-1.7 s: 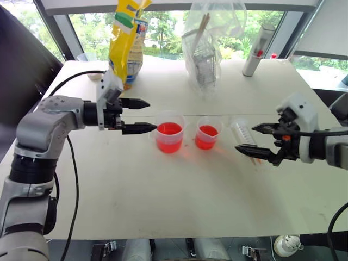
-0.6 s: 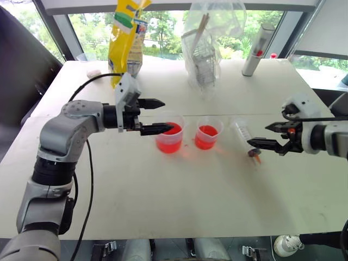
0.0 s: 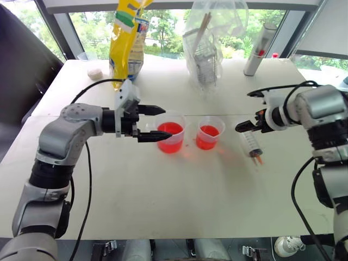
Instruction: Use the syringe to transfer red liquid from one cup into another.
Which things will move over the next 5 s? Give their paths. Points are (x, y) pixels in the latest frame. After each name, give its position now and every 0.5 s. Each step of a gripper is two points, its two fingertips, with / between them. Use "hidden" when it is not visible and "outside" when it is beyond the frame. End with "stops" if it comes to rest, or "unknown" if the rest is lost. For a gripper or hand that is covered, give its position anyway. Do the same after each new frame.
clear plastic syringe: (247, 139) (247, 138) (245, 124) (206, 96) (173, 80) (165, 107) (165, 110) (163, 109) stops
left gripper: (173, 135)/(166, 111) (172, 136)/(165, 111) (168, 128)/(161, 103) (163, 111)/(156, 86) (159, 97)/(151, 73) (161, 97)/(153, 73) (167, 93)/(160, 74) (167, 85)/(166, 82) (166, 84)/(165, 81) (165, 82)/(164, 79) (164, 79)/(163, 76)
right gripper: (235, 129)/(238, 126) (235, 134)/(239, 128) (232, 124)/(238, 116) (193, 98)/(205, 90) (161, 83)/(177, 75) (154, 109)/(170, 100) (154, 113)/(169, 104) stops

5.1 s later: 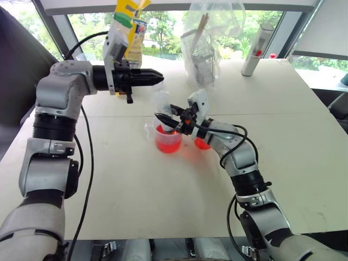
clear plastic syringe: (164, 107) (164, 107) (164, 106) (163, 106) (162, 105) (164, 102) (204, 46) (216, 79) (207, 90) (211, 92) (214, 93)
left gripper: (164, 78)/(163, 76) (164, 77)/(163, 74) (164, 77)/(163, 73) (157, 68)/(151, 59) (149, 60)/(138, 45) (139, 58)/(123, 38) (156, 89)/(144, 70) (177, 73)/(167, 53) (208, 55)/(202, 33) (215, 59)/(210, 45) (221, 64)/(219, 57)
right gripper: (154, 114)/(167, 104) (155, 114)/(168, 104) (155, 114)/(168, 104) (154, 114)/(167, 104) (153, 114)/(166, 104) (155, 110)/(168, 100) (189, 55)/(209, 49) (202, 85)/(220, 78) (196, 96)/(213, 90) (199, 96)/(216, 90) (203, 97)/(220, 90)

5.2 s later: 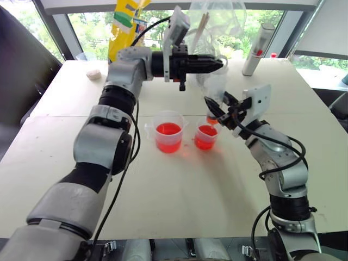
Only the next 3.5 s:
clear plastic syringe: (216, 94) (216, 97) (216, 98) (215, 95) (220, 82) (236, 59) (245, 132) (246, 139)
left gripper: (223, 65)/(222, 62) (224, 71)/(223, 68) (224, 74)/(223, 71) (210, 72)/(206, 59) (191, 78)/(184, 58) (184, 101)/(178, 80) (185, 109)/(177, 88) (182, 113)/(175, 90)
right gripper: (204, 97)/(222, 90) (204, 98)/(222, 92) (204, 99)/(222, 92) (202, 95)/(221, 89) (207, 83)/(225, 77) (223, 62)/(237, 57) (235, 129)/(243, 119) (231, 137)/(234, 132)

